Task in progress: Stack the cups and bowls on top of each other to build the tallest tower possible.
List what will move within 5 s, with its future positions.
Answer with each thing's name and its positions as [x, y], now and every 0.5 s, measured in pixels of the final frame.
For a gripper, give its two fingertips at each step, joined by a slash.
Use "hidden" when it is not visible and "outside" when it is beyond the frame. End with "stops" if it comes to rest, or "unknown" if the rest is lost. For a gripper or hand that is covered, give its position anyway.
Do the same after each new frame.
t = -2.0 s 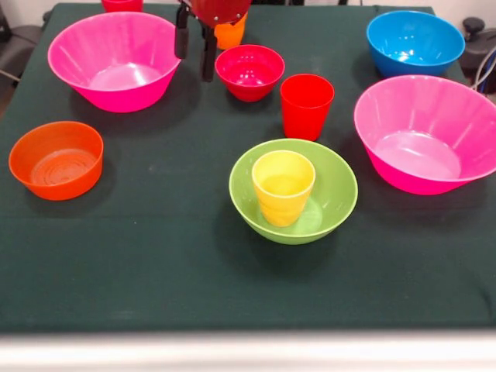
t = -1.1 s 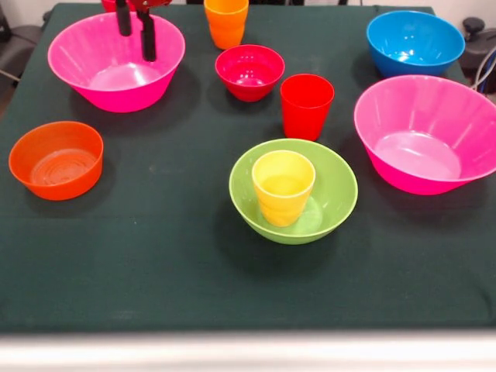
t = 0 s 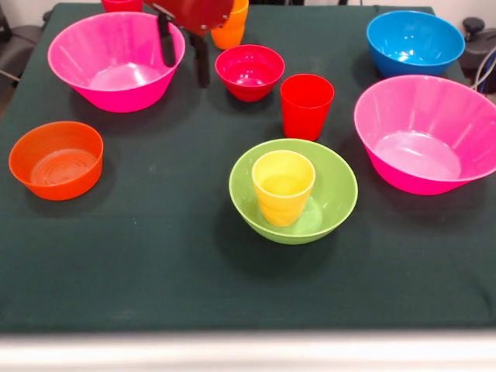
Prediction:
gripper: [202, 87]/[178, 71] [255, 96]/[228, 81] [290, 110]/[263, 96] [280, 106]/[253, 92] [227, 87]/[202, 70] [148, 79]/[126, 61] [59, 109]/[42, 90] [34, 184]/[15, 166] [62, 234]/[42, 216] [92, 227]/[70, 209] [101, 200]/[78, 182]

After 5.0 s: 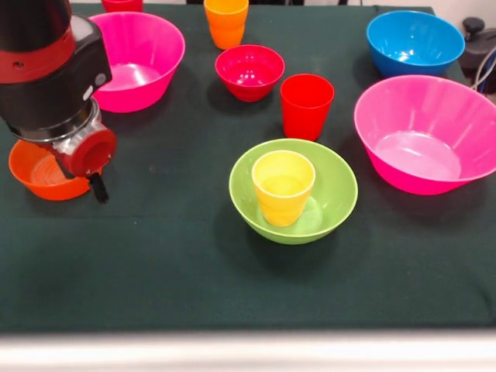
orange bowl: [57, 160] [57, 160] [57, 160] [57, 160] [60, 161] [55, 153] [50, 113] [43, 115] [34, 106] [32, 100] [57, 124]
gripper: [101, 200]/[78, 182] [82, 171]/[59, 152] [97, 163]/[74, 146] [117, 161]/[96, 146] [119, 160]/[99, 146] [110, 156]/[90, 141] [86, 148]/[83, 145] [78, 148]/[78, 148] [73, 132]/[73, 132] [73, 120]/[73, 120] [95, 144]/[95, 144]

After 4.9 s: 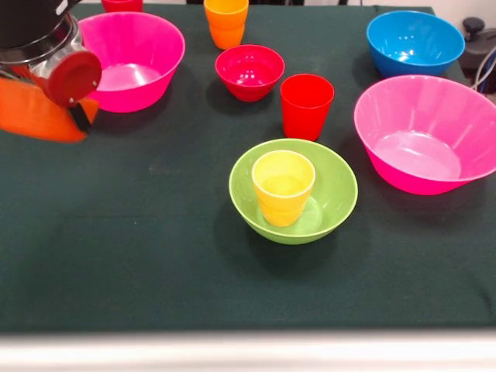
orange bowl: [43, 109] [113, 182] [156, 249] [154, 255] [153, 256] [153, 256] [153, 256] [153, 256] [153, 256] [154, 256] [162, 260]
gripper: [88, 136]/[88, 136] [141, 185]/[123, 172] [168, 190]/[147, 176] [171, 190]/[150, 175] [151, 194]/[128, 179] [110, 204]/[84, 187] [73, 240]/[45, 222] [85, 259]/[60, 241] [91, 260]/[72, 243] [122, 253]/[105, 238] [141, 254]/[124, 239]

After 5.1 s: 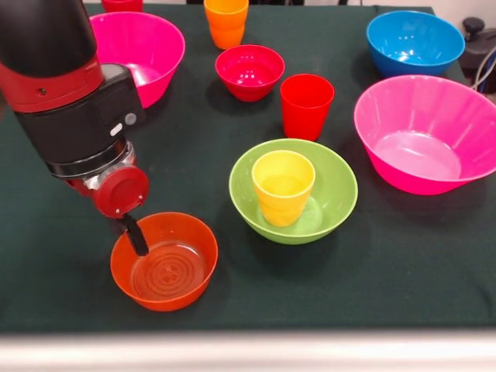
orange bowl: [164, 261] [143, 259] [138, 275] [127, 280] [127, 280] [127, 280] [126, 283] [126, 283] [126, 283] [126, 283] [134, 287]
gripper: [143, 253]/[126, 238] [176, 222]/[156, 209] [179, 203]/[179, 203] [169, 200]/[169, 200] [169, 203]/[146, 188] [158, 207]/[135, 192] [115, 232]/[91, 214] [78, 232]/[58, 211] [31, 233]/[17, 212] [54, 255]/[41, 234] [98, 264]/[82, 243]

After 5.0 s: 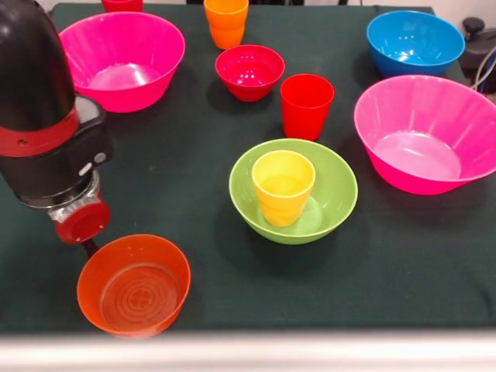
gripper: [98, 264]/[82, 243] [111, 240]/[93, 219] [89, 232]/[71, 210] [67, 241]/[48, 218] [73, 249]/[52, 225] [87, 253]/[65, 229] [107, 261]/[85, 238] [131, 268]/[111, 247] [140, 269]/[120, 249] [132, 266]/[119, 252] [108, 260]/[108, 260]

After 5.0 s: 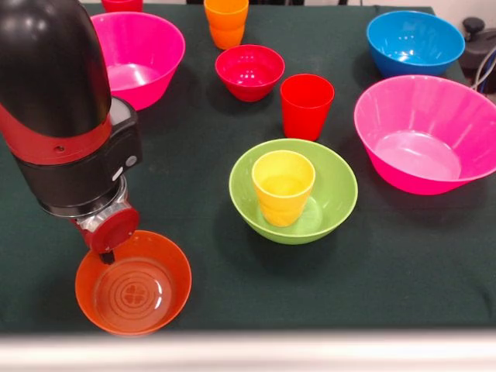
orange bowl: [133, 284] [125, 281] [110, 270] [99, 240] [105, 231] [156, 221] [216, 191] [256, 140] [271, 105] [281, 114] [301, 123]
gripper: [108, 260]/[108, 260] [104, 259]/[104, 259] [81, 244]/[81, 244] [71, 210]/[71, 210] [77, 202]/[77, 202] [129, 195]/[129, 195] [187, 169]/[187, 169] [224, 119]/[224, 119] [234, 87]/[234, 87] [247, 103]/[247, 103] [262, 108]/[262, 108]

